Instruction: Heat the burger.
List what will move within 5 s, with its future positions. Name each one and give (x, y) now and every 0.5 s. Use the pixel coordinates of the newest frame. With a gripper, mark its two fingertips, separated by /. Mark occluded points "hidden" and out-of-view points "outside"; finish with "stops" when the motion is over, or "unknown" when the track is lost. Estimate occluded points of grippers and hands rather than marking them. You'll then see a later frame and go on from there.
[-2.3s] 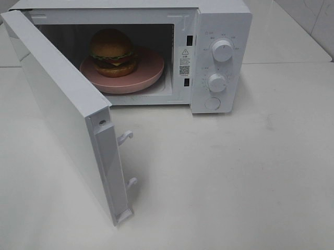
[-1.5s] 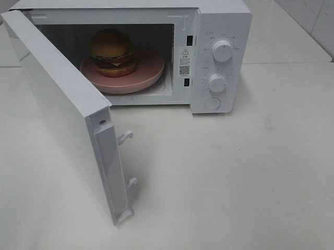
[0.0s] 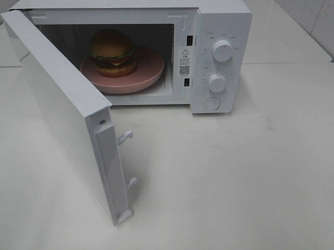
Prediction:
white microwave door: (70, 111) (70, 111) (70, 111) (70, 111) (70, 111) (72, 110) (79, 105) (92, 95) (106, 80) (107, 74) (107, 67)
left gripper: outside outside outside outside outside outside outside (70, 94)/(73, 97) (89, 79)/(92, 82) (107, 76)/(111, 78) (126, 72)/(130, 74)

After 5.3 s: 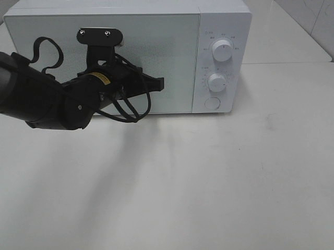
left gripper: (137, 70)/(141, 72) (141, 79)/(145, 81) (127, 131)/(125, 137) outside outside outside outside outside outside outside outside

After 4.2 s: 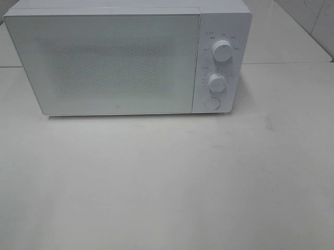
right gripper: outside outside outside outside outside (316, 79)/(318, 72) (302, 79)/(304, 73) (275, 90)/(291, 87) (246, 109)/(284, 108) (212, 106)/(245, 107) (204, 98)/(236, 99)

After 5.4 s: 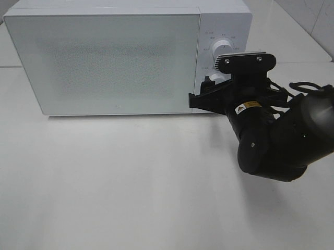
right gripper: (207, 81)/(235, 82) (204, 81)/(232, 82) (204, 82)/(229, 83) (206, 83)/(227, 83) (208, 82)/(225, 84) (209, 78)/(223, 87) (215, 75)/(218, 91) (217, 74)/(215, 91) (218, 74)/(214, 91) (217, 74)/(215, 93) (216, 73)/(213, 98)

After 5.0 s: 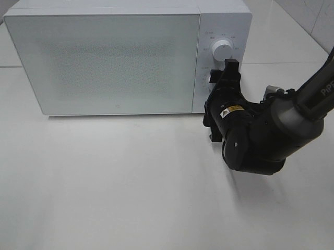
right gripper: (216, 73)/(213, 98) (215, 81)/(214, 111) (210, 90)/(210, 119) (202, 108)/(199, 118) (206, 152)/(204, 141) (241, 173)/(237, 164) (293, 180)/(288, 167) outside outside outside outside

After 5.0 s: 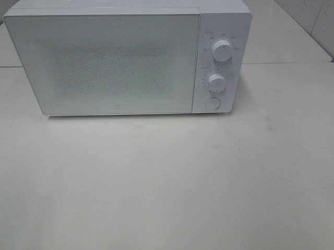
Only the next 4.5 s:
right gripper: outside outside outside outside (288, 86)/(290, 81) (263, 94)/(266, 89) (233, 106)/(237, 103) (206, 109)/(210, 108) (206, 105)/(210, 105) (217, 102)/(218, 107)

